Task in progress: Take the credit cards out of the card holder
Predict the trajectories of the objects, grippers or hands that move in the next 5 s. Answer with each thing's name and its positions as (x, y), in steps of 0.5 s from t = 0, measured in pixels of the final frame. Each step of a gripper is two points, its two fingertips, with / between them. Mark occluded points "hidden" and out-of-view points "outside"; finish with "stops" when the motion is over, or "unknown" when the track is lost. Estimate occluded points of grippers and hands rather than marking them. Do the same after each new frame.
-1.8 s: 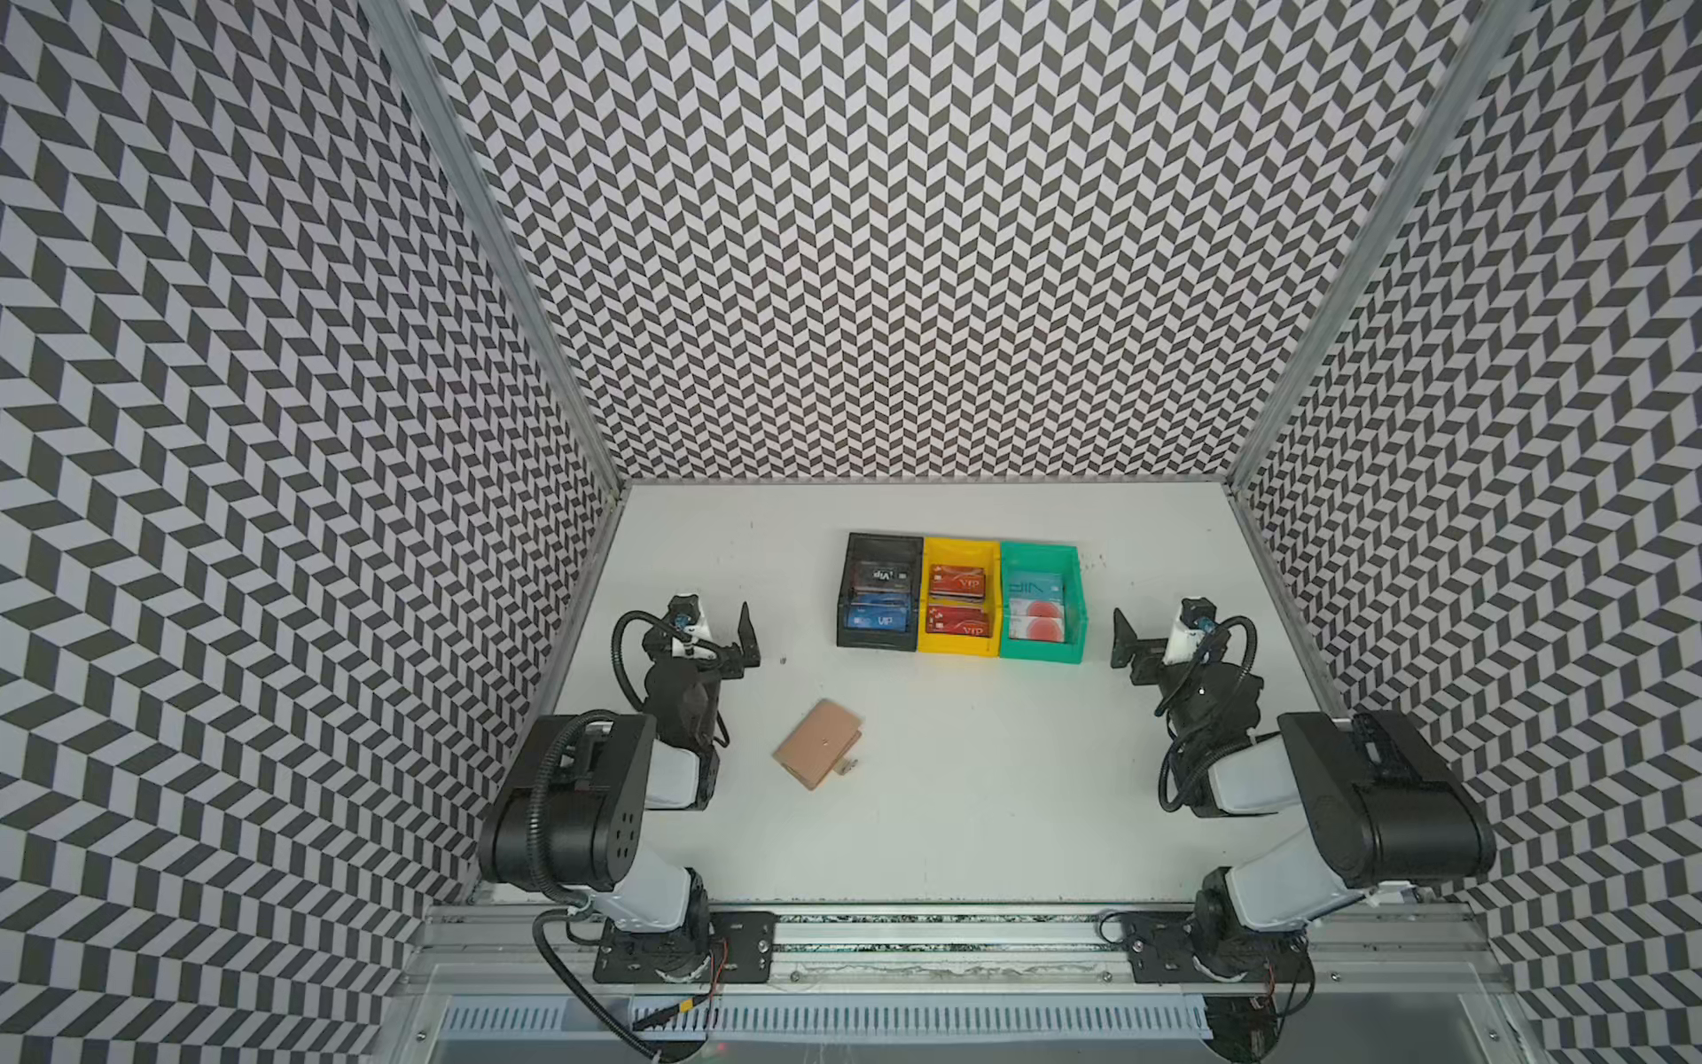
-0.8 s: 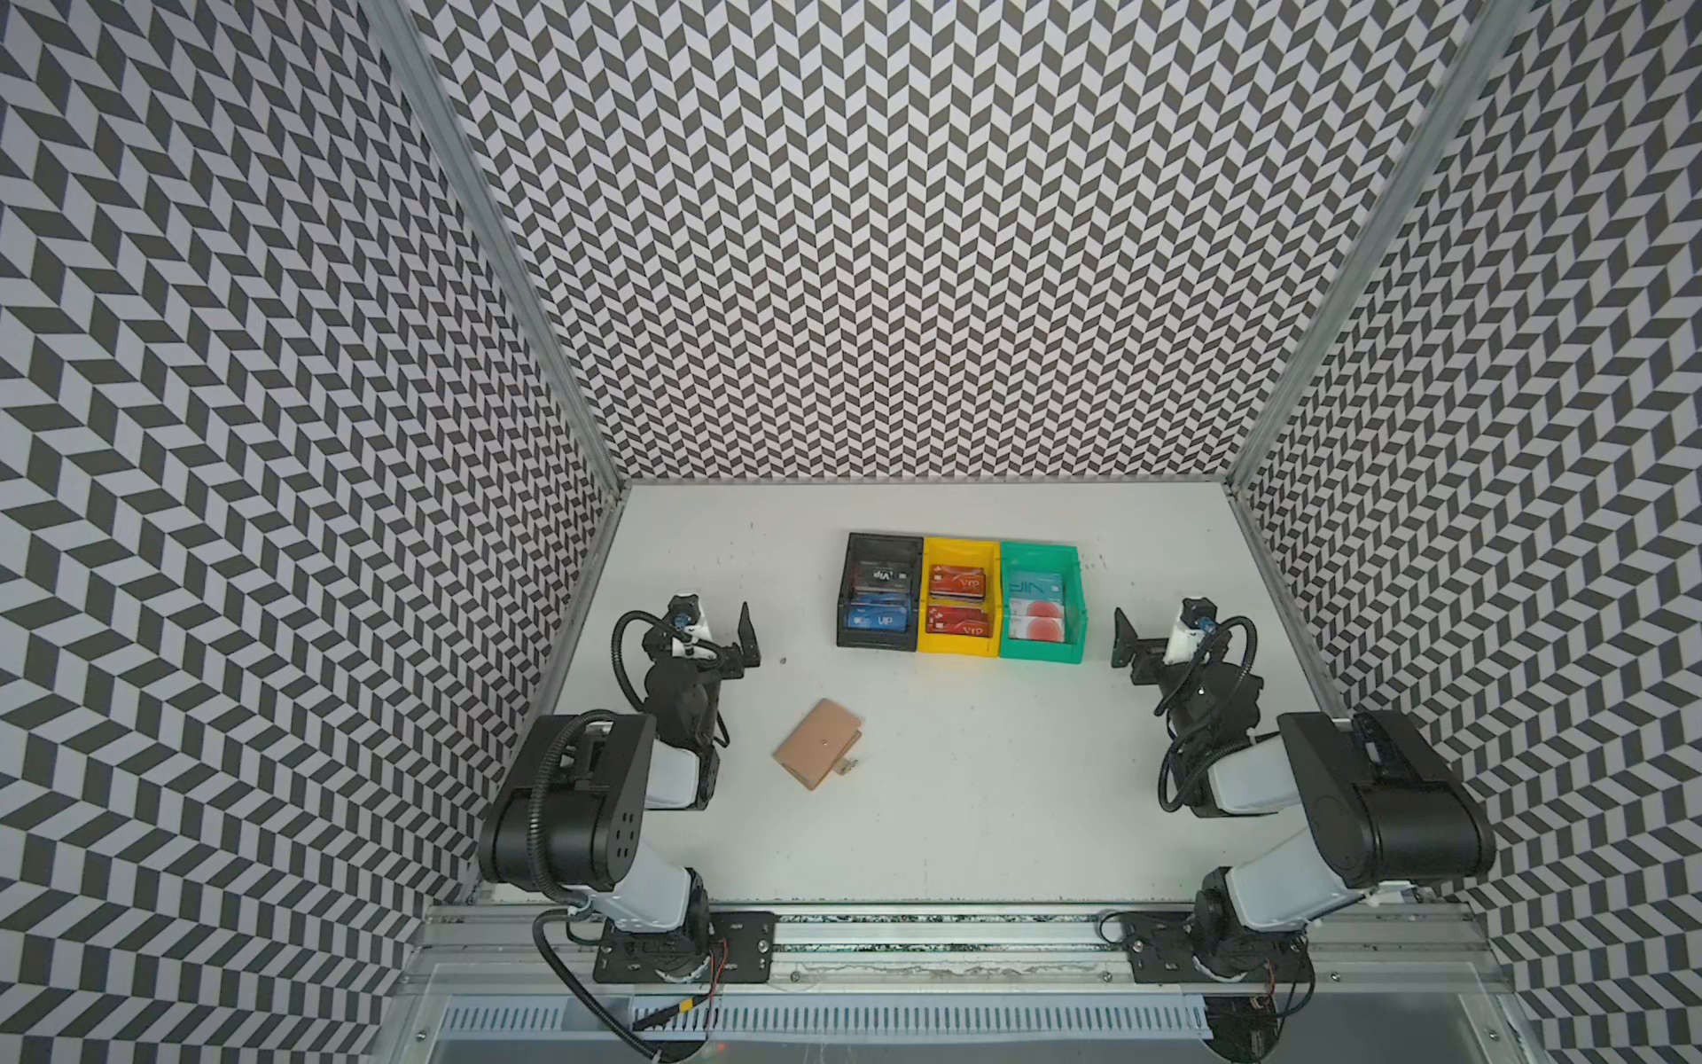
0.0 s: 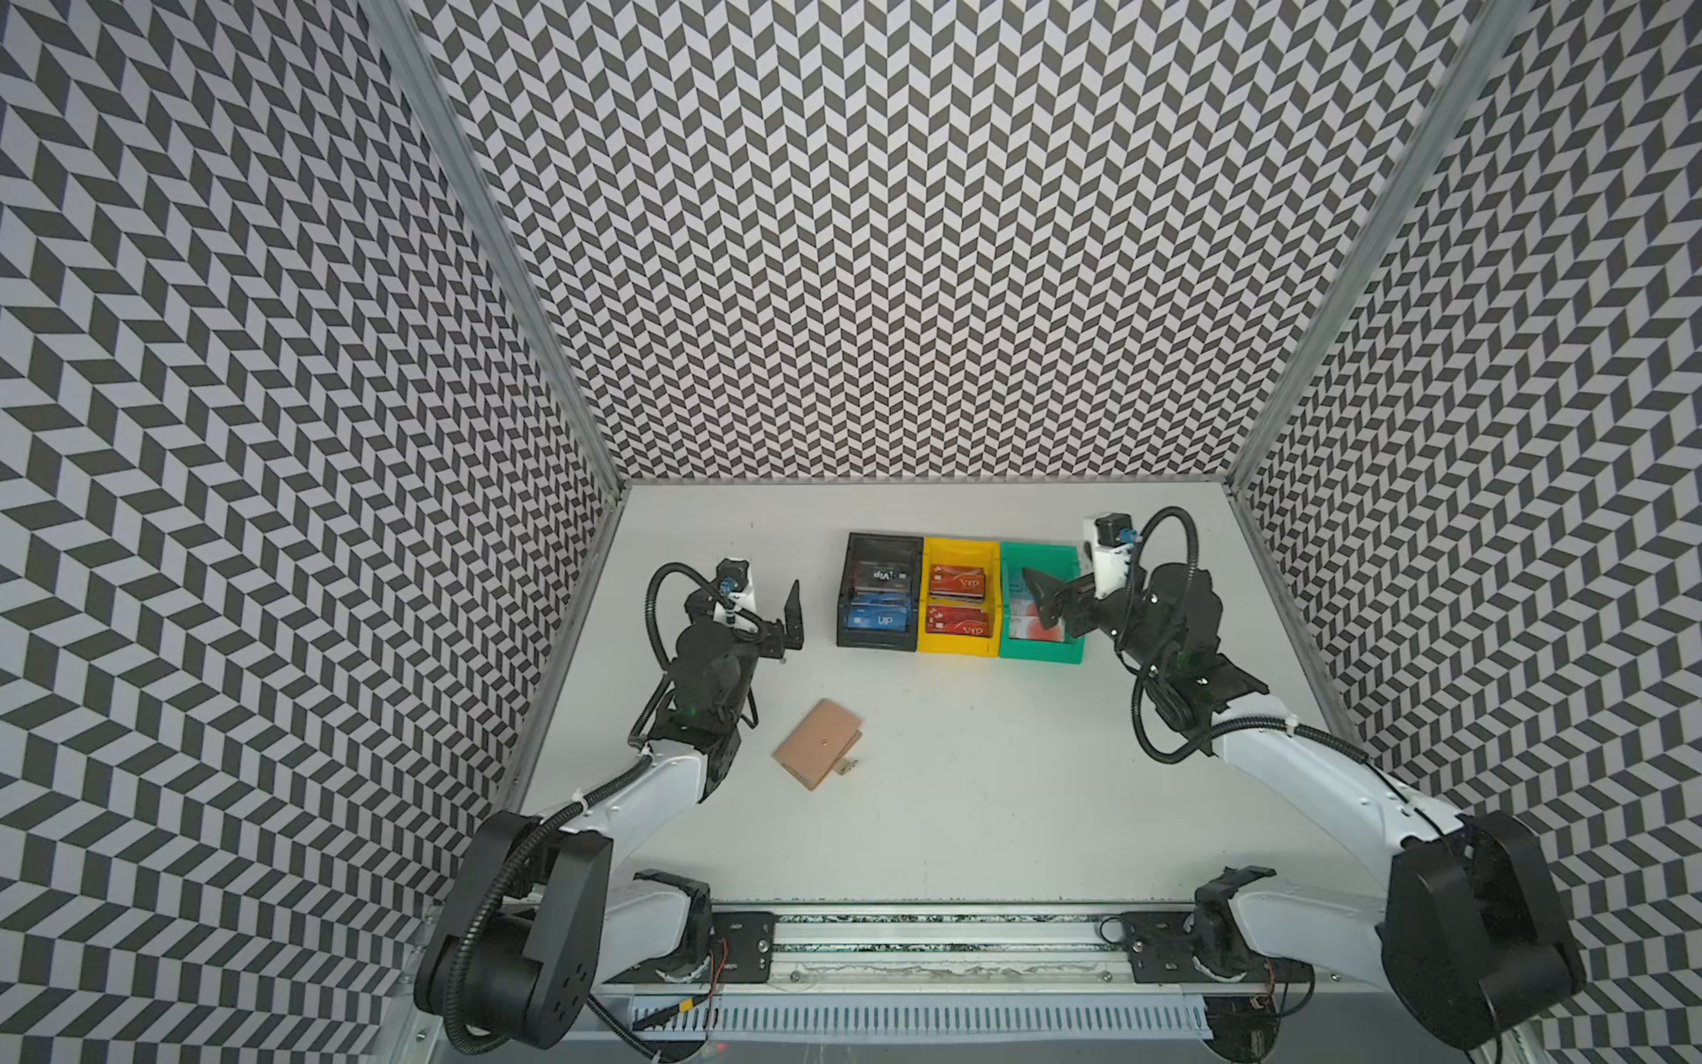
tan card holder: (819, 742) (819, 742) (819, 742) (819, 742) (819, 742) (819, 740) (833, 733) (850, 724) stops
robot's left gripper: (726, 576)/(793, 583) (760, 665)/(818, 659) (756, 701)/(808, 686) (775, 719)/(821, 703) (777, 724)/(817, 708) (777, 738)/(816, 723) (793, 744)/(828, 731) (818, 742)/(849, 733) (825, 735)/(855, 727) (799, 717)/(828, 707) (798, 730)/(827, 719)
robot's right gripper: (1023, 571)/(1079, 549) (915, 742)/(939, 715) (853, 751)/(879, 736) (836, 744)/(861, 734) (837, 744)/(850, 739) (836, 737)/(838, 737) (859, 727)/(861, 727) (873, 718)/(875, 718) (879, 714)/(882, 713) (885, 704)/(890, 702) (888, 706)/(893, 704)

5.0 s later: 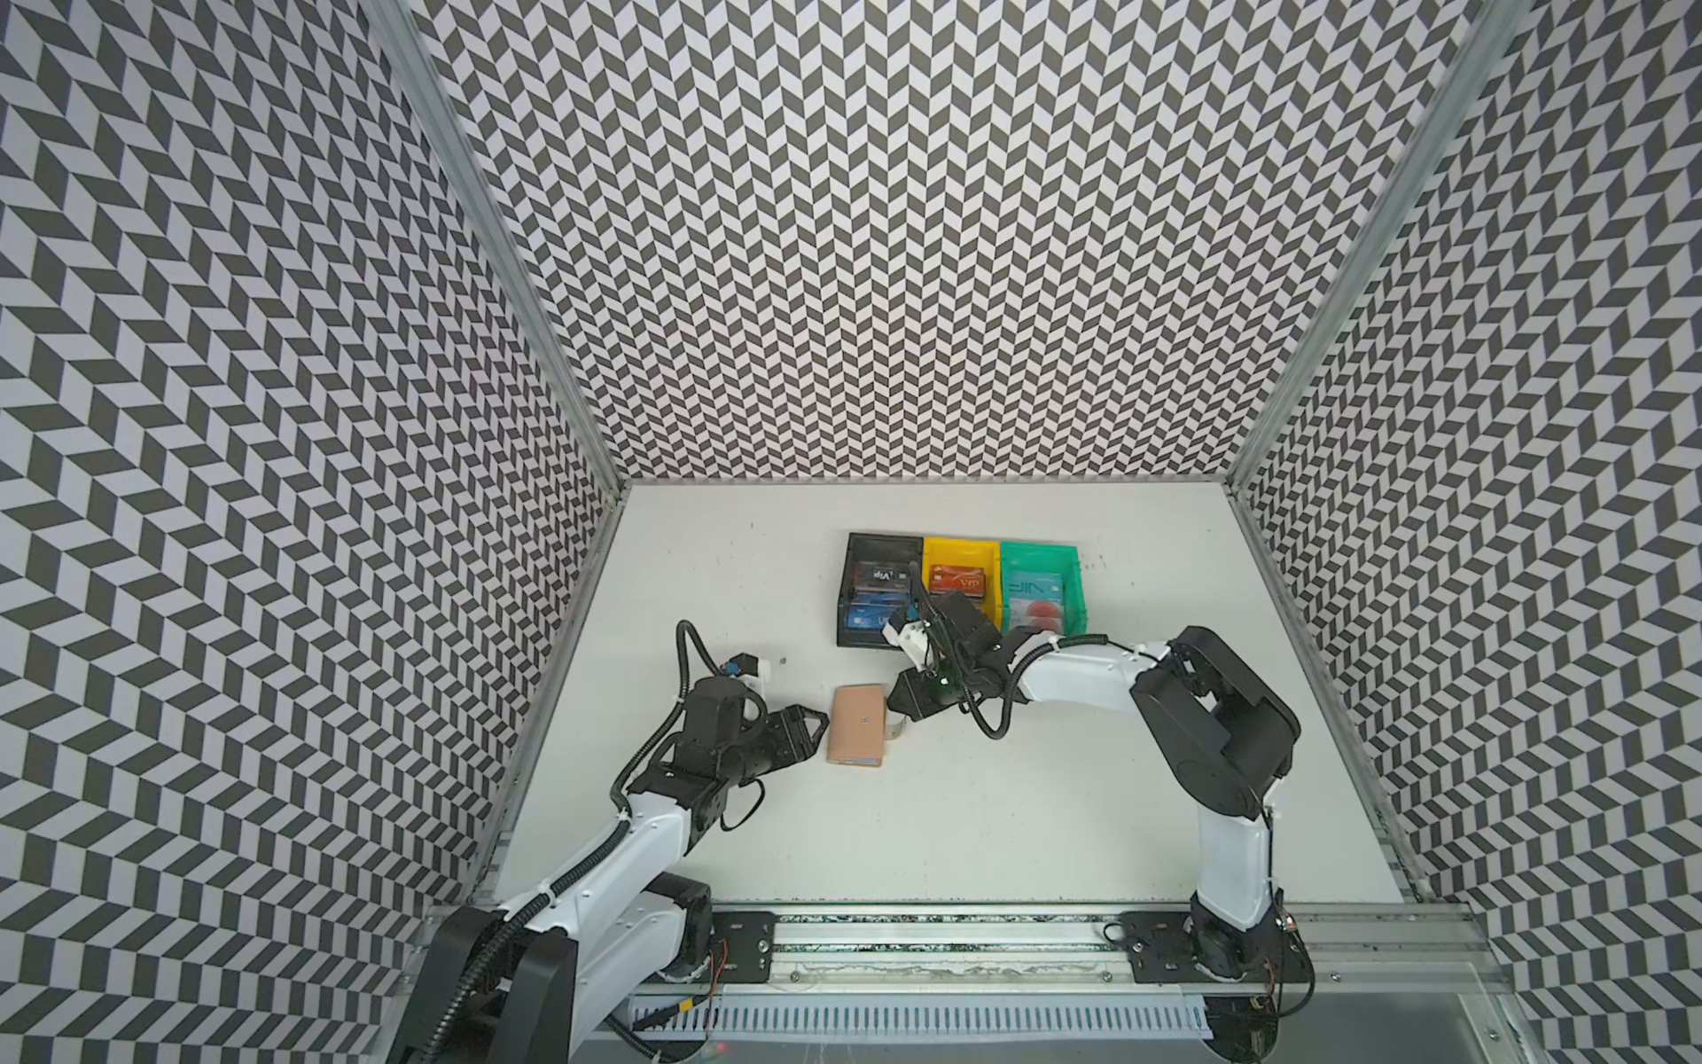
robot's left gripper: (798, 730)/(827, 719) (798, 733)/(826, 722) (785, 680)/(816, 671) (764, 672)/(797, 662) (772, 690)/(805, 679) (784, 706)/(816, 695) (788, 715)/(813, 706) (799, 711)/(799, 711) (805, 733)/(809, 731) (795, 745)/(811, 737) (786, 705)/(809, 695)
robot's right gripper: (888, 706)/(893, 704) (876, 717)/(881, 714) (840, 719)/(845, 716) (806, 730)/(809, 728) (808, 727)/(811, 726) (815, 710)/(818, 709) (813, 704)/(815, 703) (821, 707)/(824, 706) (848, 710)/(852, 708) (861, 728)/(864, 726) (862, 726)/(865, 724)

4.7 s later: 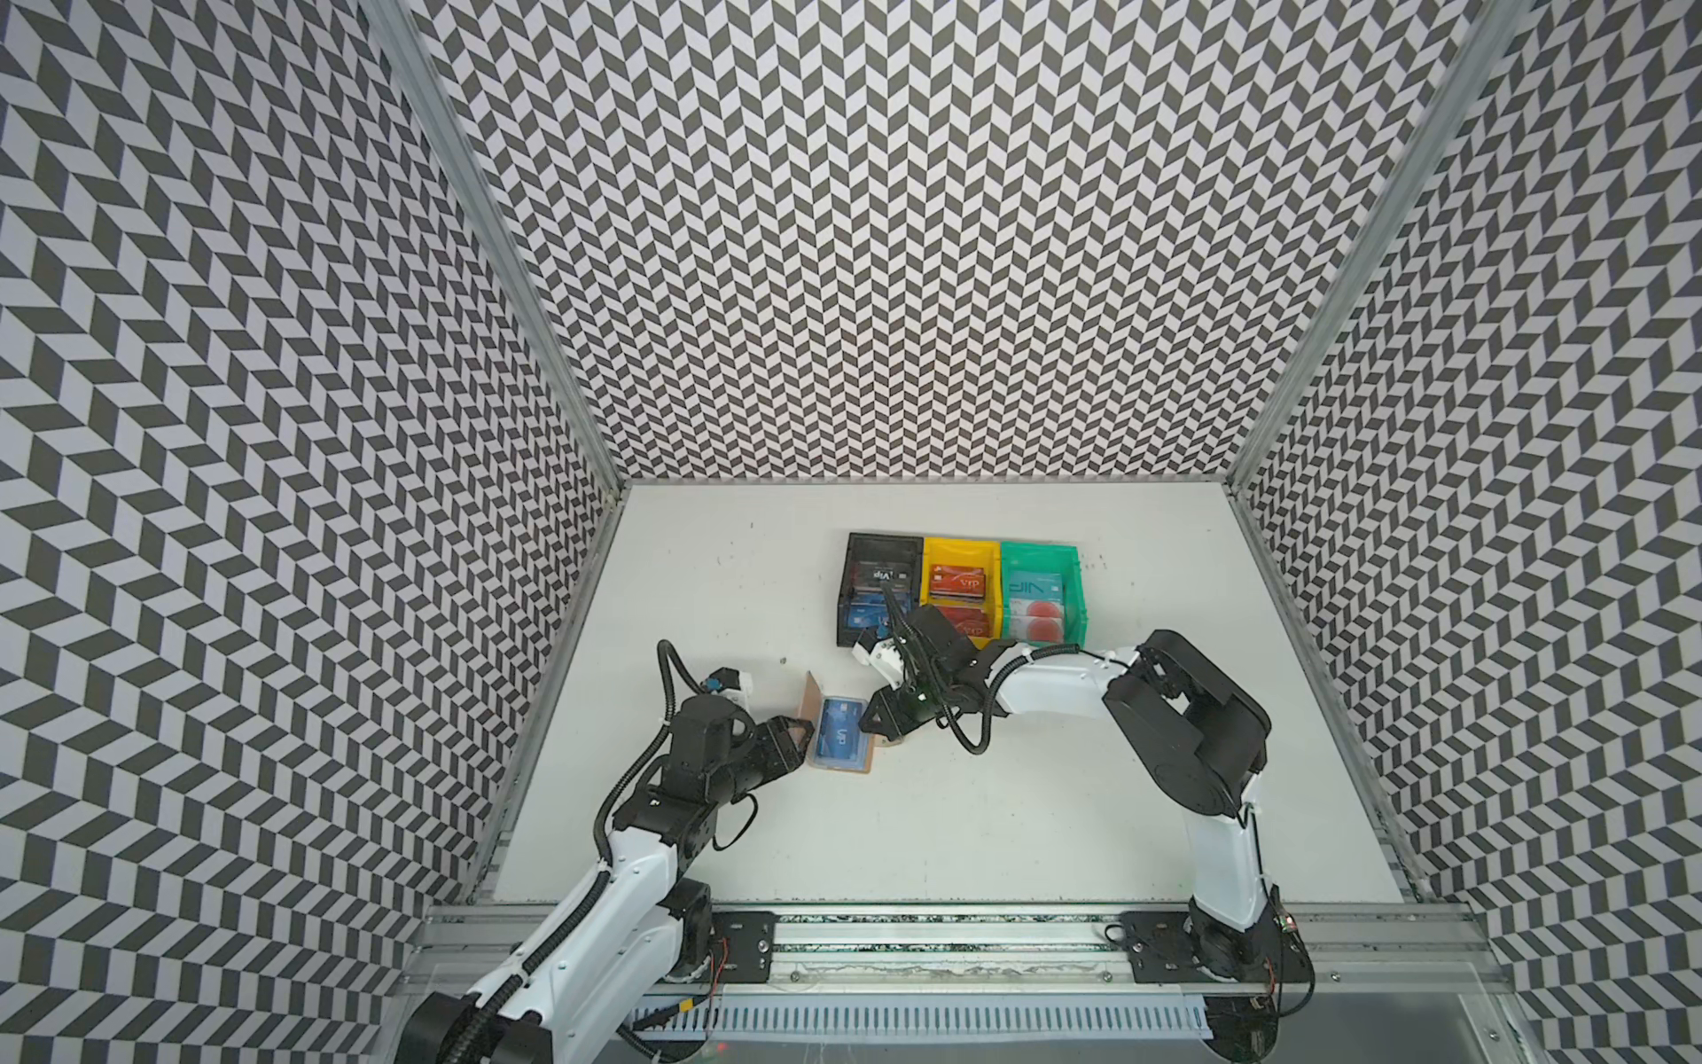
robot's left gripper: (788, 738)/(811, 726) (788, 700)/(808, 691) (789, 705)/(803, 699) (786, 687)/(800, 681) (808, 700)/(819, 695) (811, 700)/(822, 695) (806, 711)/(817, 705) (794, 720)/(807, 714) (789, 741)/(802, 735) (795, 741)/(805, 737) (819, 753)/(827, 750)
robot's right gripper: (861, 727)/(865, 725) (862, 725)/(865, 723) (836, 707)/(839, 705) (809, 726)/(812, 724) (802, 731)/(805, 730) (802, 732)/(805, 730) (803, 732)/(805, 730) (808, 730)/(810, 728) (824, 729)/(826, 728) (838, 729)/(840, 727) (860, 723)/(862, 721)

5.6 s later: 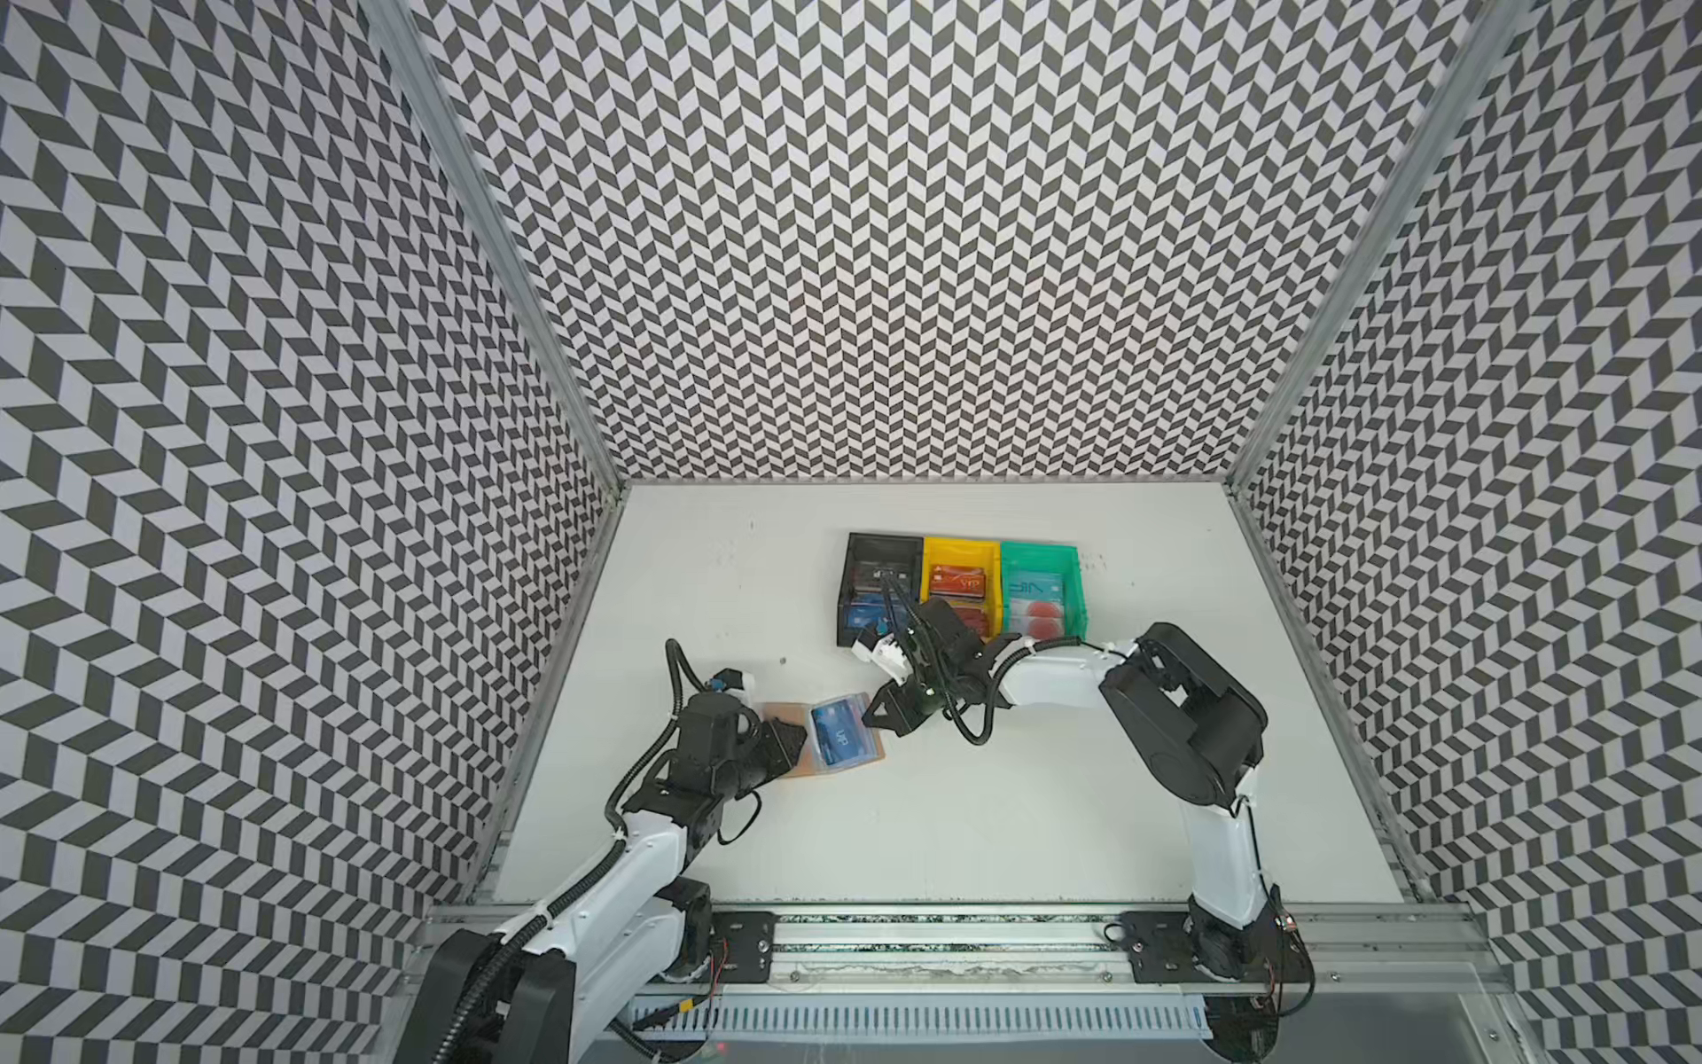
blue credit card: (840, 731) (840, 731) (838, 734) (837, 734) (836, 734) (835, 734) (833, 734) (827, 733) (820, 731) (813, 729) (799, 725)

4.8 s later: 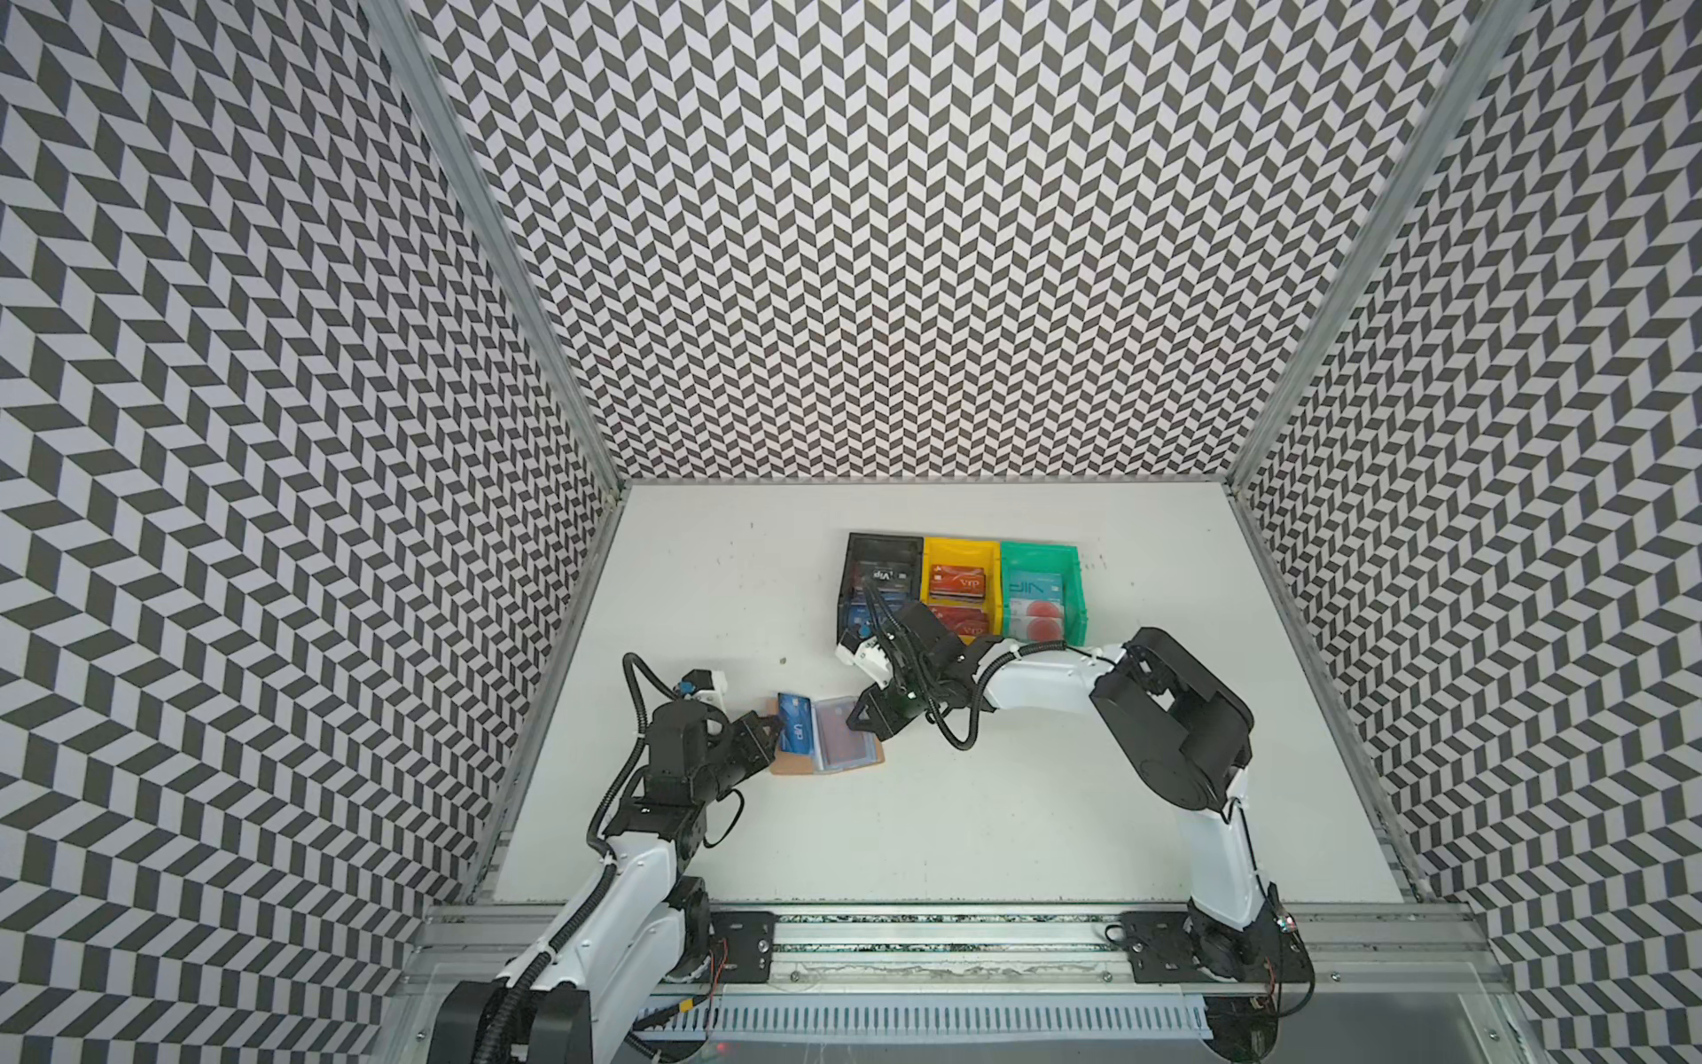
robot's left gripper: (779, 723)/(780, 723) (779, 740)/(779, 740) (779, 741)/(788, 735) (782, 743)/(791, 736) (784, 742)/(793, 735) (785, 741)/(794, 734) (787, 741)/(796, 734) (787, 741)/(797, 734) (791, 742)/(803, 733) (801, 732)/(813, 724) (808, 732)/(816, 727)
robot's right gripper: (852, 723)/(853, 722) (863, 722)/(865, 721) (862, 721)/(863, 720) (853, 722)/(855, 721) (829, 730)/(838, 724) (820, 734)/(830, 727) (816, 738)/(823, 733) (821, 735)/(822, 735) (835, 730)/(836, 730) stops

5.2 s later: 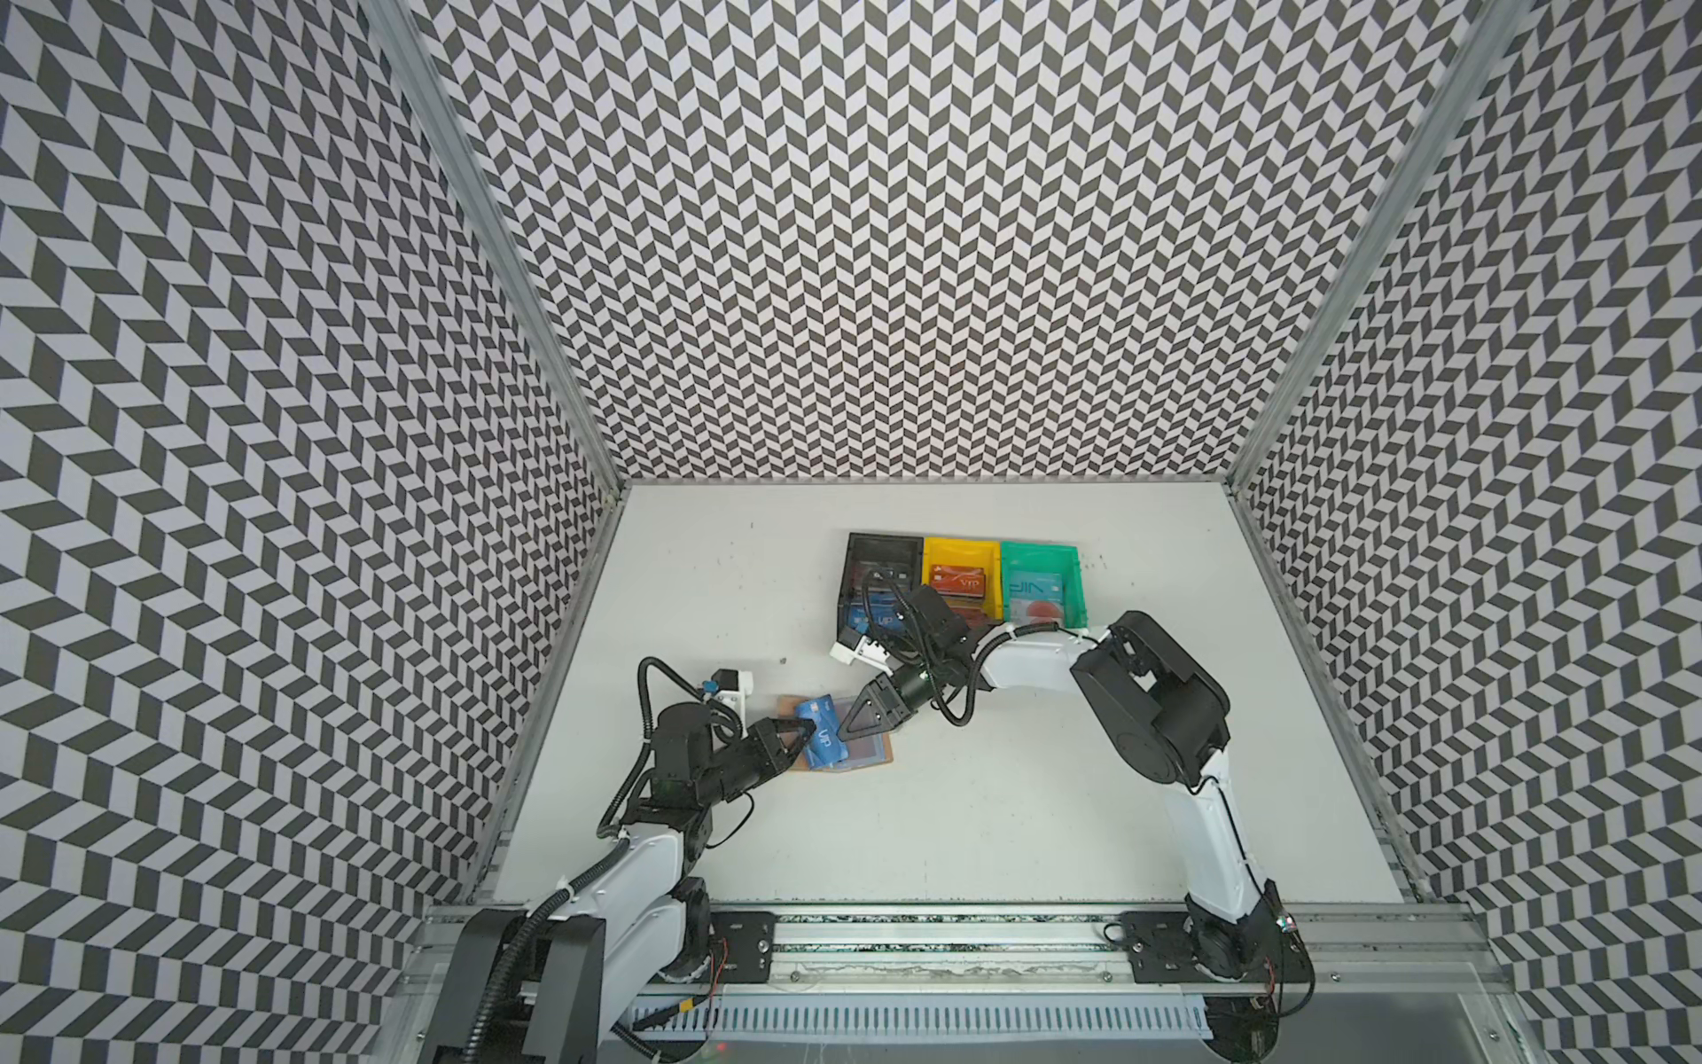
blue credit card: (822, 729) (829, 725) (839, 721) (848, 718) (854, 710) (854, 705) (852, 697) (854, 643) (864, 609) stops
robot's left gripper: (810, 729)/(814, 726) (815, 723)/(815, 723) (820, 723)/(821, 722) (838, 713)/(838, 713) (844, 706)/(844, 706) (845, 704)/(845, 704) (844, 707)/(850, 702) (841, 714)/(848, 709) stops
robot's right gripper: (838, 737)/(839, 737) (841, 732)/(845, 731) (872, 672)/(878, 669) (878, 684)/(884, 680) (866, 702)/(871, 699) (868, 708)/(868, 708) (865, 700)/(865, 699) (858, 641)/(859, 640) (878, 593)/(879, 591) (890, 596)/(891, 595) (889, 618)/(890, 617)

